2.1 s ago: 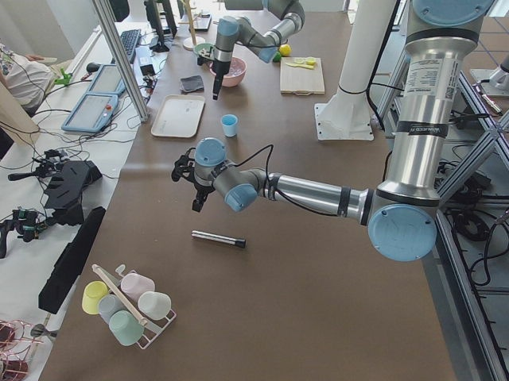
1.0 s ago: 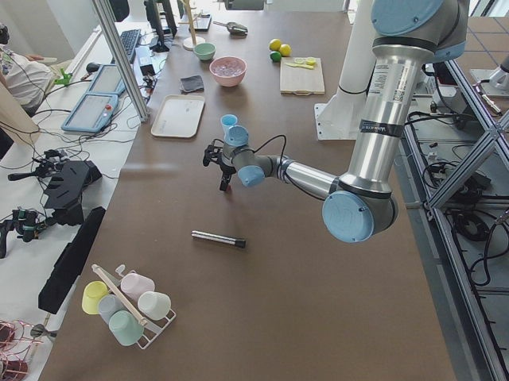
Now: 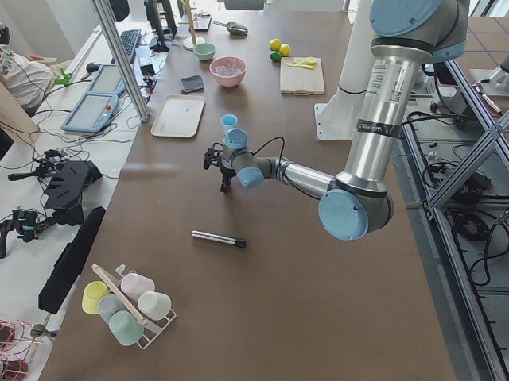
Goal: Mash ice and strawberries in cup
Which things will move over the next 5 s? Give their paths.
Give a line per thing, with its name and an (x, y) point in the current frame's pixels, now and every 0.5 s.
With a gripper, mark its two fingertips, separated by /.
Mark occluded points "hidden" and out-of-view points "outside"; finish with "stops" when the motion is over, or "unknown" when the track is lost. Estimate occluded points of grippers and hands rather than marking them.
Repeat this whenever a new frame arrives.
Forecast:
small red strawberry: (226, 189) (225, 186) (224, 183) (224, 164) (225, 141) (226, 118) (227, 115) (228, 118) (229, 122) hidden hidden
robot's left gripper: (224, 190)/(228, 179) (225, 191)/(228, 181) (224, 187)/(226, 181) (216, 160)/(218, 154) (217, 126)/(219, 120) (225, 116)/(227, 110) (225, 118)/(227, 113) (227, 120)/(229, 114) (226, 122)/(229, 108) (212, 149)/(212, 133) (197, 203)/(197, 184)
robot's right gripper: (239, 5)/outside (241, 4)/outside (241, 4)/outside (241, 4)/outside (245, 7)/(239, 1) stops

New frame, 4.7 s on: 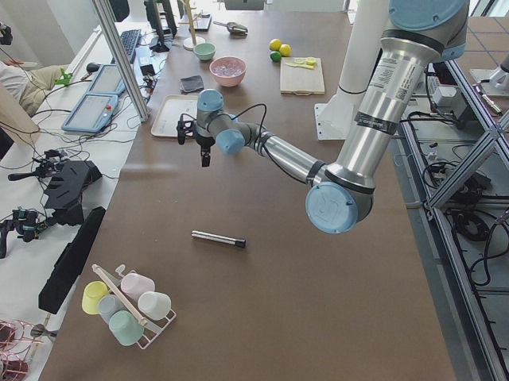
steel muddler with black tip: (219, 239) (219, 239) (219, 239) (219, 239) (215, 235) (211, 228) (206, 222) (205, 191) (207, 149) (208, 107) (210, 97)
robot's left gripper: (205, 166)/(204, 148) (195, 219)/(195, 199) (201, 242)/(203, 223) (206, 243)/(209, 226) (208, 244)/(213, 229) (211, 241)/(213, 235) (205, 235)/(207, 229) (180, 192)/(182, 186) (170, 132)/(172, 125) (191, 99)/(192, 93) (208, 99)/(209, 93)

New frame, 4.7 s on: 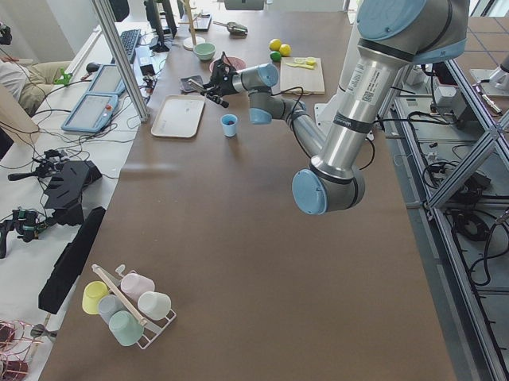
steel muddler with black tip: (208, 93) (211, 99) (214, 105) (217, 112) (216, 113) (216, 113) (215, 111) (209, 117) (196, 139) (210, 193) (221, 222)
robot's left gripper: (200, 96)/(201, 90) (208, 104)/(209, 98) (210, 112)/(211, 106) (212, 112)/(213, 107) (203, 99)/(205, 94) (207, 108)/(208, 103) (212, 116)/(213, 111) (202, 103)/(203, 98) (184, 131)/(185, 125) (204, 200)/(204, 194) (218, 237)/(219, 230)

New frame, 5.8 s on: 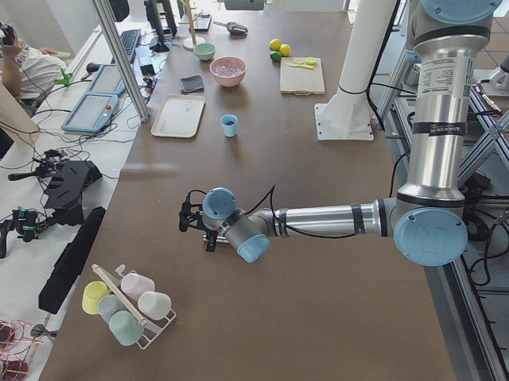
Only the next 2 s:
robot's left gripper: (210, 244)/(213, 220) (196, 235)/(200, 207) (187, 219)/(192, 190) (192, 241)/(198, 213) (200, 241)/(204, 213)

